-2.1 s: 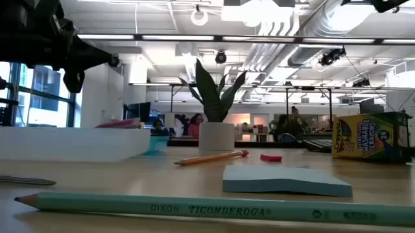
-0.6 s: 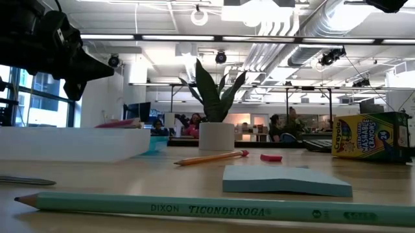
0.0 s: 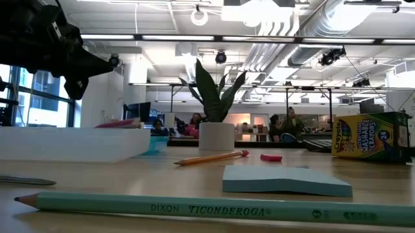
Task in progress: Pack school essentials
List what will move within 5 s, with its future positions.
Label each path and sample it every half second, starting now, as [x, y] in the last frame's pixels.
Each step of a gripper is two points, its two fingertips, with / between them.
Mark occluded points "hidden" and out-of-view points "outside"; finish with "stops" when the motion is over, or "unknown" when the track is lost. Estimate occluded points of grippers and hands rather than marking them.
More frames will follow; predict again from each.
green-handled scissors: [21, 180] [21, 180] [21, 180] [21, 180] [21, 180] [21, 180] [21, 180] [21, 180] [22, 178] hidden [52, 75]
robot's left gripper: [113, 67]/[113, 67] [113, 66]/[112, 63] [113, 29]/[110, 23] [88, 33]/[80, 19] [16, 21]/outside outside outside outside outside outside outside
robot's right gripper: outside [315, 31]/[326, 39] [323, 16]/[331, 23] [331, 13]/[338, 20] [331, 13]/[339, 20] [333, 14]/[340, 21] [335, 16]/[342, 22] stops

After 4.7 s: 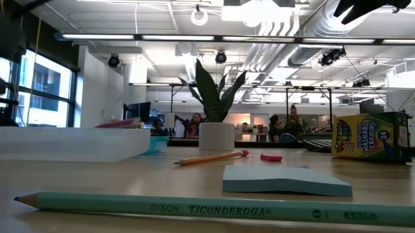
green-handled scissors: hidden [52, 75] [60, 108] [49, 126] hidden hidden hidden hidden hidden hidden hidden
robot's left gripper: outside [21, 87]/[18, 83] [37, 111]/[34, 110] [30, 126]/[27, 126] [45, 124]/[44, 122] [87, 74]/[89, 65] [115, 48]/[117, 37] [128, 43]/[129, 31] stops
robot's right gripper: [336, 17]/[343, 23] [337, 17]/[343, 23] [337, 17]/[343, 23] [337, 17]/[343, 23] [340, 17]/[346, 24] [360, 14]/[370, 24] outside outside outside outside outside

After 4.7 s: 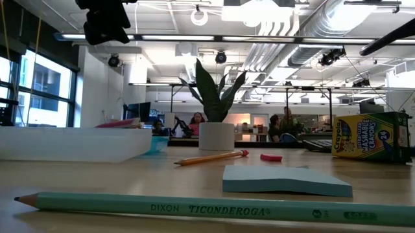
red pen: hidden hidden [336, 89] [292, 73] [219, 45] [163, 25] [139, 44] [114, 63] [93, 82] [86, 99] [84, 156]
robot's left gripper: [129, 41]/[130, 29] [128, 42]/[128, 30] [111, 46]/[107, 34] [90, 41]/[84, 33] [71, 36]/[65, 27] [62, 58]/[59, 50] [66, 59]/[64, 53] [66, 59]/[64, 53] [68, 58]/[66, 51] stops
robot's right gripper: outside outside outside [210, 62]/[213, 66] [169, 38]/[171, 42] [163, 23]/[165, 25] [119, 42]/[121, 45] [95, 79]/[98, 81] [105, 98]/[108, 99] [100, 116]/[103, 118] [98, 115]/[110, 123]

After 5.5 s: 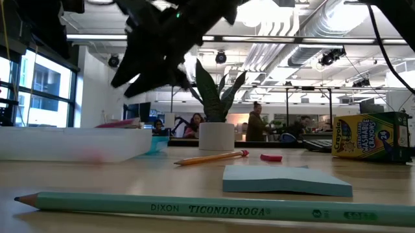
green pencil with orange eraser cap: [220, 208] [220, 208] [220, 208] [220, 208] [220, 208] [220, 208] [220, 208] [239, 201] [254, 195] [245, 180] [198, 118]
robot's right gripper: [117, 85]/[128, 93] [169, 70]/[177, 78] [221, 82]/[226, 86] [256, 61]/[259, 71] [357, 68]/[339, 89] [406, 66]/[367, 93] outside/[404, 186] outside outside outside [275, 145]/[275, 146]

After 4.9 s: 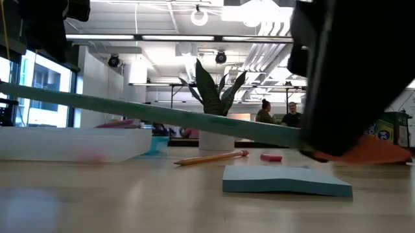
green pencil with orange eraser cap: [206, 122] [167, 102] [128, 81] [106, 71] [106, 71] [105, 69] [106, 67] [107, 66] [107, 66] [105, 69] [94, 85]
robot's left gripper: [65, 61]/[66, 49] [65, 61]/[66, 49] [65, 61]/[67, 50] [73, 59]/[73, 48] [86, 54]/[83, 42] [78, 52]/[73, 36] [78, 68]/[71, 55] [68, 62]/[64, 56] [63, 58]/[62, 56] [59, 57]/[58, 56] [50, 76]/[50, 75]
robot's right gripper: [315, 156]/[314, 157] [180, 83]/[180, 84] [169, 77]/[169, 77] [167, 91]/[167, 92] [150, 86]/[150, 86] [147, 84]/[147, 84] [146, 80]/[147, 81] [146, 79]/[147, 80] [146, 80]/[147, 81] [155, 73]/[159, 82] [188, 57]/[192, 66]

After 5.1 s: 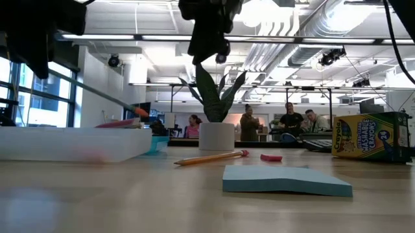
green pencil with orange eraser cap: [91, 89] [76, 103] [73, 110] [62, 114] hidden hidden hidden hidden hidden hidden hidden
robot's left gripper: [47, 76]/[47, 75] [35, 90]/[35, 89] [29, 103]/[29, 102] [30, 108]/[30, 103] [24, 104]/[23, 94] [26, 109]/[25, 102] [74, 80]/[74, 73] [94, 56]/[93, 49] [95, 51]/[95, 45] stops
robot's right gripper: [191, 55]/[194, 63] [191, 53]/[195, 61] [192, 54]/[195, 62] [196, 58]/[200, 65] [200, 61]/[204, 67] [201, 61]/[204, 67] [228, 73]/[231, 77] [247, 89]/[251, 93] [243, 90]/[254, 93] [252, 127]/[267, 128] [260, 145]/[275, 145]

